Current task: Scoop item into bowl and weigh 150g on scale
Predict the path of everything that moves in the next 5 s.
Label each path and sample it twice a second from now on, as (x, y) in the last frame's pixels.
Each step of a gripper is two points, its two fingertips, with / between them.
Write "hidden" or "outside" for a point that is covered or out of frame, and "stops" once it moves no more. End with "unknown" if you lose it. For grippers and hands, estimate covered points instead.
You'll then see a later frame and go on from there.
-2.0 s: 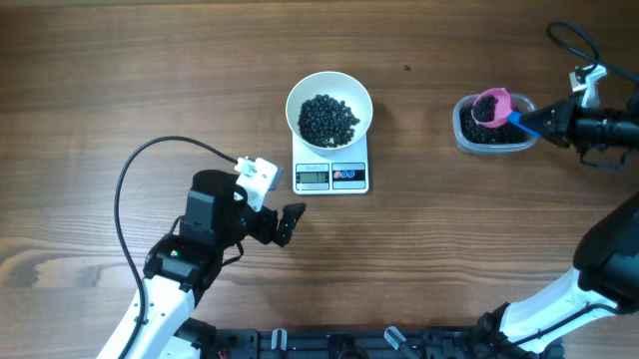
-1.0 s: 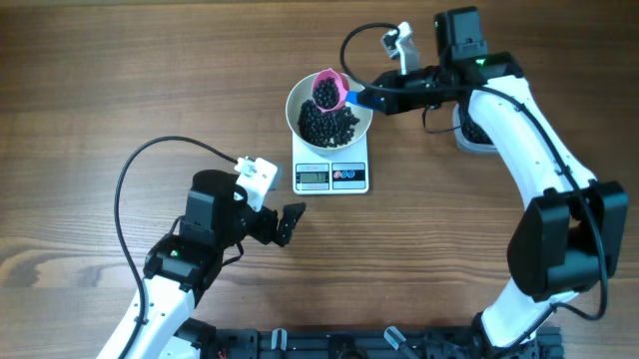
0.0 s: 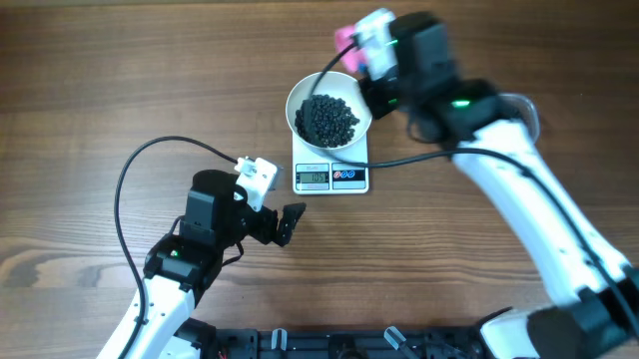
pink scoop with blue handle: (354, 53) (497, 102) (494, 125) (491, 125) (492, 124) (490, 123) (496, 121) (488, 109) hidden hidden hidden
robot's right gripper: (370, 71)/(371, 70) (507, 124)/(508, 124) (509, 131)/(510, 132) (484, 131)/(485, 131) (496, 133)/(497, 133) (491, 132)/(492, 133) (505, 129)/(506, 130) (512, 127)/(512, 128) (432, 99)/(433, 100) (365, 107)/(366, 107) (346, 105)/(347, 104)

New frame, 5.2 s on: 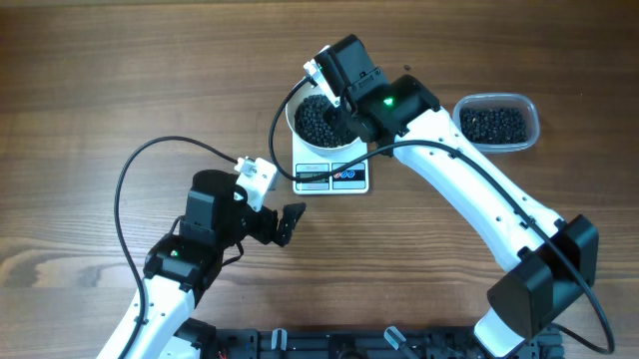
pink scoop with blue handle: hidden hidden hidden (489, 105) (517, 122) (504, 124) (493, 126) (489, 127) (485, 129) (487, 118) (489, 107)
robot's right gripper: (350, 101)/(351, 101) (421, 73)/(422, 73) (480, 97)/(481, 98) (496, 116)/(497, 116) (529, 125)/(530, 125) (509, 130)/(510, 130) (509, 132)/(510, 132) (486, 131)/(487, 131) (484, 129)/(485, 130) (505, 128)/(506, 128) (508, 125)/(509, 125)

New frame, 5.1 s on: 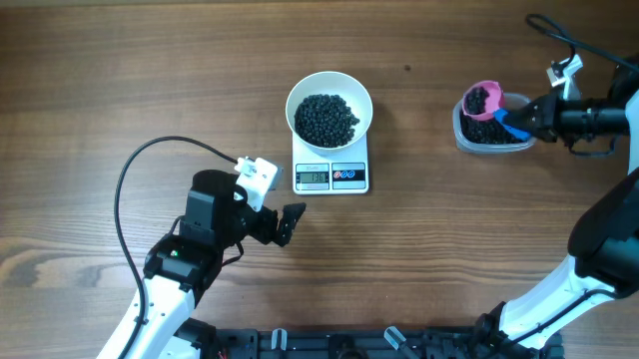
pink scoop with blue handle: (489, 105) (403, 75) (356, 80) (343, 90) (353, 92) (354, 91) (350, 91) (347, 91) stops
robot's right gripper: (505, 120)/(505, 120) (422, 93)/(422, 93) (370, 93)/(371, 93) (351, 111)/(352, 111) (364, 110)/(365, 110) (364, 110)/(365, 110) (364, 110)/(365, 109) stops

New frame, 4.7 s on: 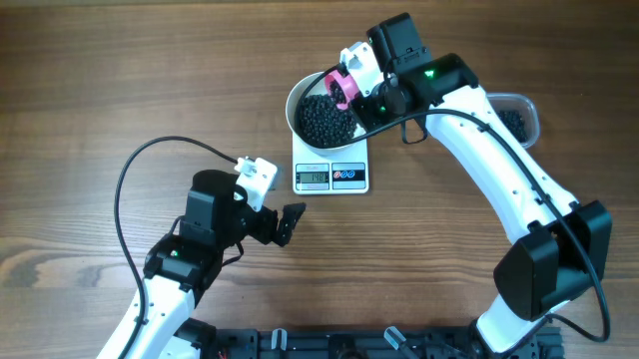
pink scoop with blue handle: (345, 91) (344, 88) (341, 87) (338, 86) (348, 66) (450, 98) (507, 123) hidden (339, 77) (345, 97) (344, 97)
robot's right gripper: (362, 109)/(362, 108) (362, 103)/(363, 102) (358, 104)/(358, 103) (356, 104)/(356, 103) (364, 88)/(365, 88) (463, 113)/(464, 113) (513, 128)/(514, 128) (452, 87)/(453, 87) (352, 101)/(353, 101) (361, 118)/(361, 117) (361, 112)/(361, 111)

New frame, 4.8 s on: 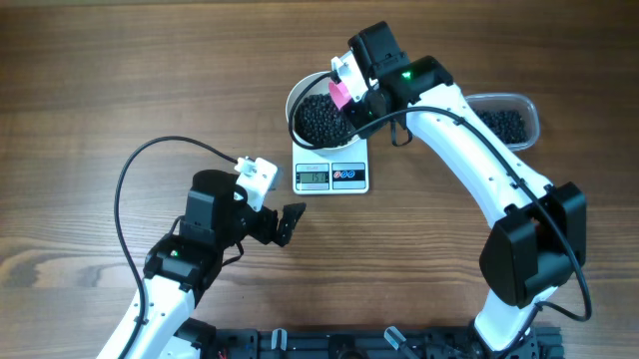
pink scoop with blue handle: (344, 97) (342, 98) (339, 97) (335, 97) (383, 96) (461, 101) hidden (493, 118) (491, 124) stops
robot's right gripper: (361, 114)/(362, 113) (360, 114)/(361, 113) (354, 120)/(355, 119) (354, 111)/(355, 111) (371, 94)/(371, 93) (472, 113)/(473, 114) (516, 130)/(517, 130) (503, 126)/(504, 126) (496, 135)/(501, 140) (494, 124)/(517, 148) (528, 100)/(566, 138)

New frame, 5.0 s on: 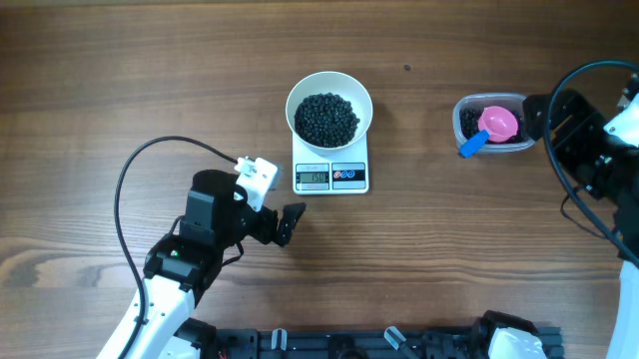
robot's left gripper: (264, 182)/(304, 206) (264, 182)/(304, 207) (264, 182)/(304, 206) (264, 182)/(304, 206) (264, 182)/(304, 206) (264, 182)/(304, 206) (263, 185)/(303, 209) (203, 170)/(257, 190) (145, 183)/(204, 182) (150, 193)/(205, 188) (150, 193)/(205, 188)
robot's right gripper: (528, 100)/(566, 138) (585, 62)/(632, 101) (557, 160)/(602, 184) (526, 174)/(556, 199) (502, 175)/(556, 190) stops

